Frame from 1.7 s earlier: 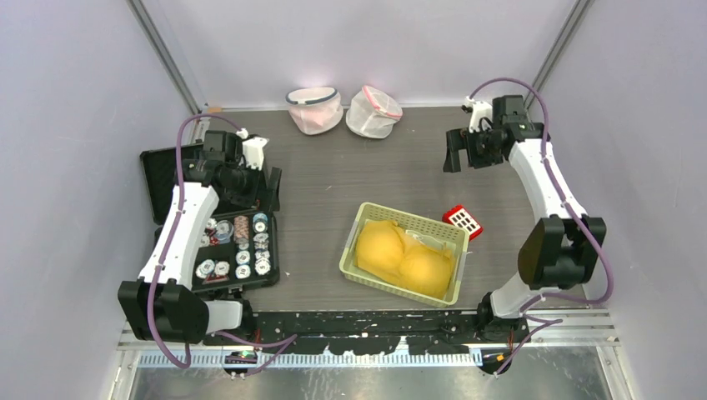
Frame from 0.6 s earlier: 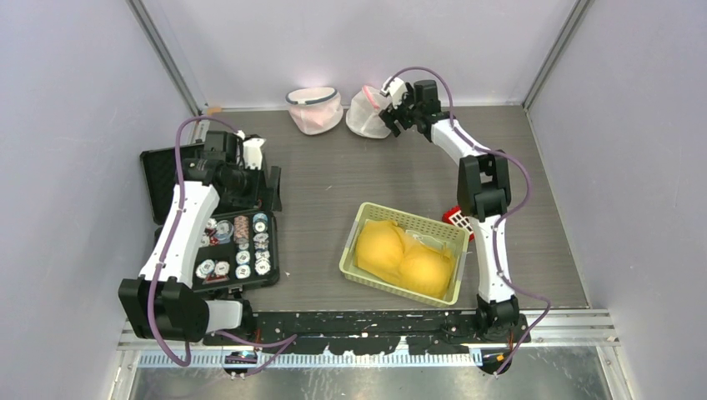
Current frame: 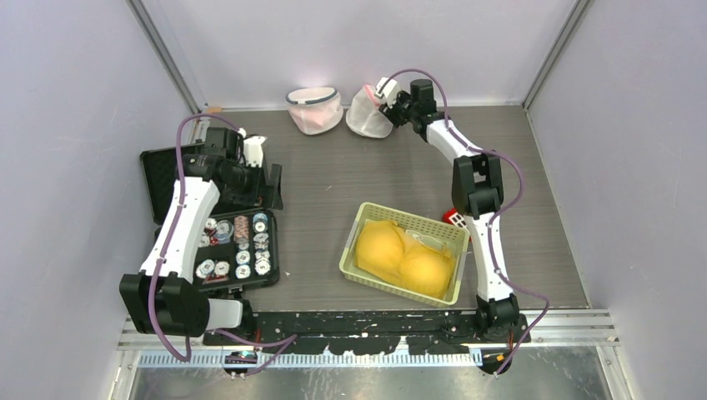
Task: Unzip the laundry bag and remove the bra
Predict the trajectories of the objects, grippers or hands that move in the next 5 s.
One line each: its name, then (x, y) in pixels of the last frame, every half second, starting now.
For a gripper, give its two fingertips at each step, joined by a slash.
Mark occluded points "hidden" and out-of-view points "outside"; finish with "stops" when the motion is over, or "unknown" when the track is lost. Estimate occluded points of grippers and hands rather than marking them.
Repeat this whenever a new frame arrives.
white mesh laundry bag with pink zipper: (371, 113) (378, 125) (379, 143) (370, 160) (358, 164) (345, 172) (340, 189) stops
robot's left gripper: (251, 202)/(282, 206) (253, 185)/(282, 198) (275, 177)/(296, 203) (310, 159)/(322, 180) (321, 133)/(333, 148) (325, 140)/(334, 157) (323, 146)/(329, 168) (325, 152)/(330, 169) (326, 161)/(329, 172) (324, 157)/(330, 180) (326, 156)/(334, 185)
robot's right gripper: (385, 116)/(392, 105) (388, 117)/(389, 114) (388, 133)/(388, 132) (379, 145)/(379, 144) (369, 149)/(369, 148) (358, 154)/(358, 153) (352, 165)/(352, 164) (347, 168)/(346, 166) (345, 167)/(345, 165) stops

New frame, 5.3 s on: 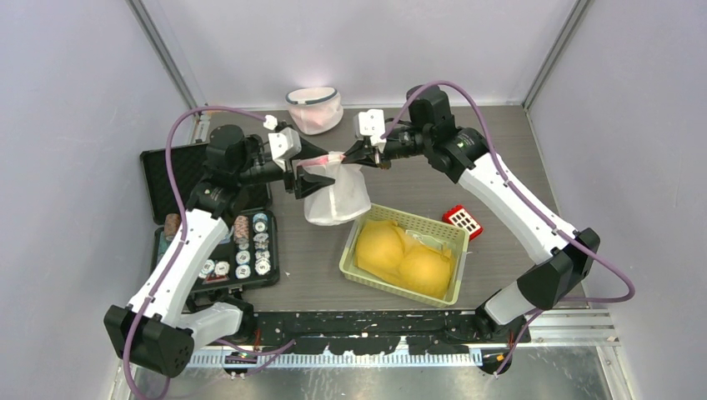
white mesh laundry bag with pink zipper: (336, 192) (335, 201) (336, 207) (337, 207) (340, 207) (339, 208) (337, 208) (338, 206) (339, 203) (343, 206) (347, 210)
robot's left gripper: (329, 155)/(335, 179) (330, 168)/(331, 174) (330, 177)/(331, 178) (331, 173)/(332, 174) (324, 164)/(328, 176) (322, 169)/(326, 181) (325, 172)/(325, 173) (327, 168)/(327, 169) (328, 166)/(328, 167) (321, 158)/(326, 169) (321, 154)/(328, 162)
robot's right gripper: (341, 159)/(341, 158) (344, 165)/(344, 163) (346, 177)/(343, 153) (341, 179)/(339, 161) (340, 169)/(340, 169) (340, 172)/(340, 172) (340, 183)/(339, 159) (341, 182)/(341, 158) (337, 174)/(338, 156) (337, 168)/(337, 167) (340, 171)/(340, 171)

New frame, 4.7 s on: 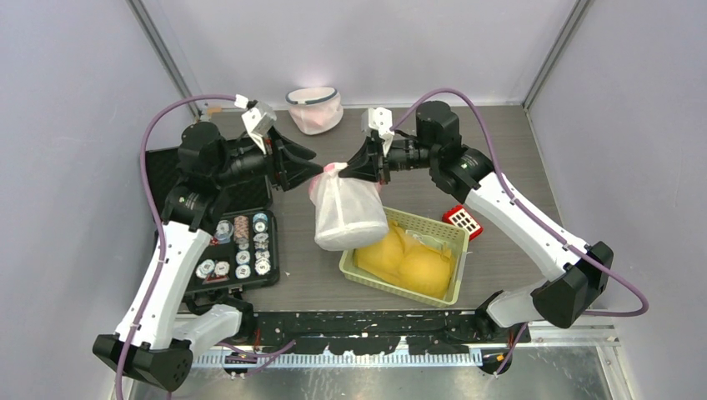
white mesh laundry bag with pink zipper: (348, 209) (347, 210) (347, 212) (347, 213) (348, 207) (349, 202) (345, 197) (338, 194) (344, 200) (352, 207) (353, 208)
robot's left gripper: (316, 154)/(323, 166) (324, 159)/(330, 167) (328, 172)/(331, 180) (334, 176)/(334, 177) (334, 164)/(334, 165) (334, 162)/(335, 163) (332, 156)/(332, 156) (331, 150)/(331, 151) (325, 147)/(326, 149) (315, 148)/(321, 157) (326, 161)/(332, 168)
robot's right gripper: (339, 171)/(339, 171) (340, 172)/(340, 171) (342, 177)/(342, 176) (341, 187)/(340, 166) (340, 179)/(340, 156) (339, 168)/(339, 162) (337, 177)/(338, 154) (334, 170)/(335, 149) (331, 162)/(331, 161) (343, 171)/(343, 170) (341, 171)/(341, 170)

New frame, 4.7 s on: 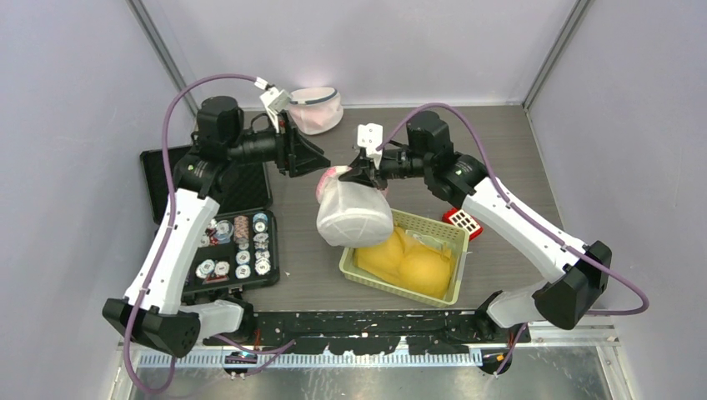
robot's left gripper: (324, 152)/(330, 160) (324, 164)/(331, 169) (325, 164)/(331, 167) (331, 166)/(336, 167) (335, 169)/(339, 169) (345, 168)/(347, 169) (350, 165)/(351, 166) (332, 166)/(334, 169) (328, 170)/(332, 173) (336, 172)/(340, 176) (343, 174)/(347, 176)

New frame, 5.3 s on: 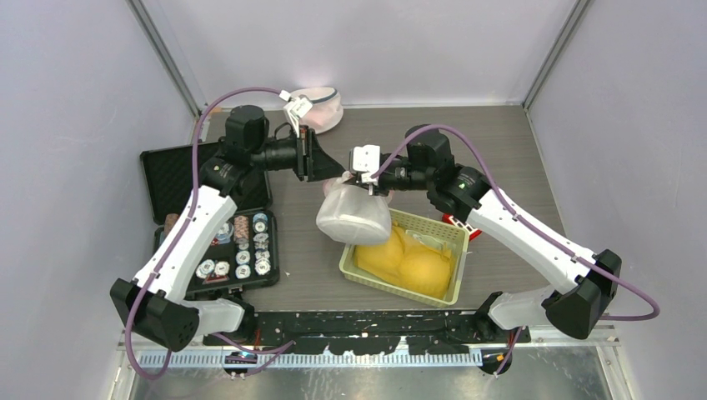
robot's left gripper: (345, 170)/(348, 172) (346, 167)/(347, 168) (316, 157)/(319, 169) (325, 170)/(327, 190) (336, 181)/(338, 194) (335, 178)/(337, 191) (336, 185)/(336, 186) (334, 180)/(335, 189) (334, 181)/(335, 188) (334, 183)/(334, 184) (331, 177)/(332, 178)
robot's right gripper: (342, 179)/(342, 178) (340, 175)/(340, 174) (336, 178)/(336, 176) (334, 185)/(334, 184) (333, 186)/(333, 185) (334, 189)/(334, 188) (334, 189)/(334, 188) (335, 186)/(335, 185) (333, 186)/(333, 185) (332, 185)/(332, 183) (337, 187)/(340, 162)

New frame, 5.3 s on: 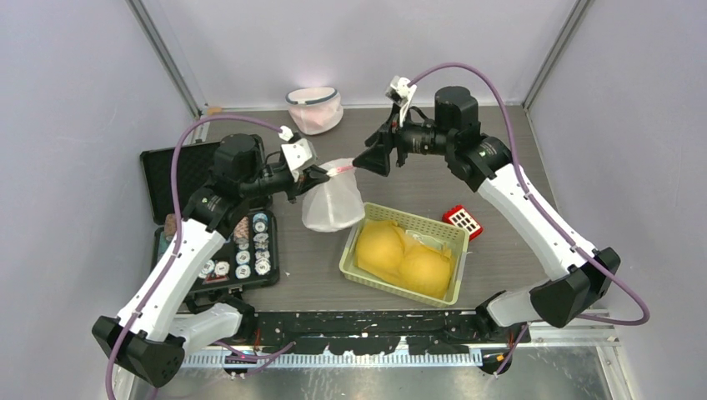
white mesh laundry bag with pink zipper: (334, 197) (336, 195) (339, 193) (341, 191) (344, 191) (345, 192) (347, 188) (351, 176) (348, 178) (342, 192) (342, 192)
robot's left gripper: (329, 174)/(329, 175) (332, 170)/(333, 171) (336, 165)/(336, 166) (337, 163)/(337, 164) (338, 162)/(339, 163) (340, 164)/(340, 165) (340, 167)/(341, 168) (348, 145)/(348, 146) (348, 154)/(349, 158) (341, 168)/(345, 182) (340, 173)/(344, 184)
robot's right gripper: (353, 162)/(364, 143) (347, 156)/(352, 158) (344, 153)/(347, 156) (344, 154)/(347, 156) (344, 154)/(346, 157) (346, 158)/(346, 158) (358, 153)/(358, 153) (365, 133)/(365, 134) (365, 157)/(365, 157) (358, 170)/(358, 170) (355, 174)/(355, 174)

